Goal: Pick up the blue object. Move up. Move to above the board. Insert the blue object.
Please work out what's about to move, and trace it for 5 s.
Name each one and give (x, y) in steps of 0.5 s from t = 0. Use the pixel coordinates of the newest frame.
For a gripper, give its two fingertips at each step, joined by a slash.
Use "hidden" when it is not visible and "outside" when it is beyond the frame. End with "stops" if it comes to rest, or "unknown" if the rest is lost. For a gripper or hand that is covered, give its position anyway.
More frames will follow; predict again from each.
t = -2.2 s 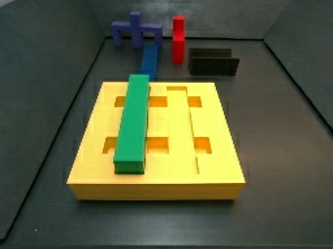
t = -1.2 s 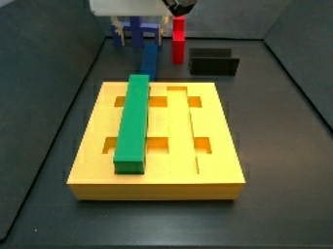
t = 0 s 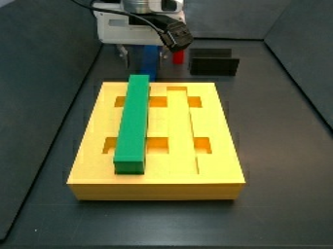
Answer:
long blue rectangular bar: (149, 64) (143, 64) (144, 64) (142, 53) (140, 34) (138, 16) hidden hidden hidden hidden hidden
robot gripper: (127, 68)/(160, 68) (135, 69)/(153, 69) (135, 69)/(154, 69) (134, 56)/(153, 56) (132, 34)/(152, 34) (130, 12)/(150, 12) outside outside outside outside outside

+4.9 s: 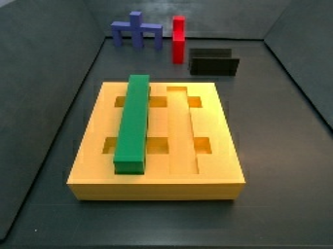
long blue rectangular bar: hidden hidden hidden hidden hidden hidden hidden hidden hidden (175, 21) (196, 67)

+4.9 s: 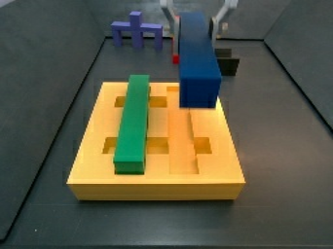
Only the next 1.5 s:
long blue rectangular bar: (198, 60) (191, 94) (187, 117) (185, 125)
robot gripper: (176, 53)/(212, 53) (173, 87)/(205, 87) (171, 109)/(200, 110) (169, 116)/(197, 118)

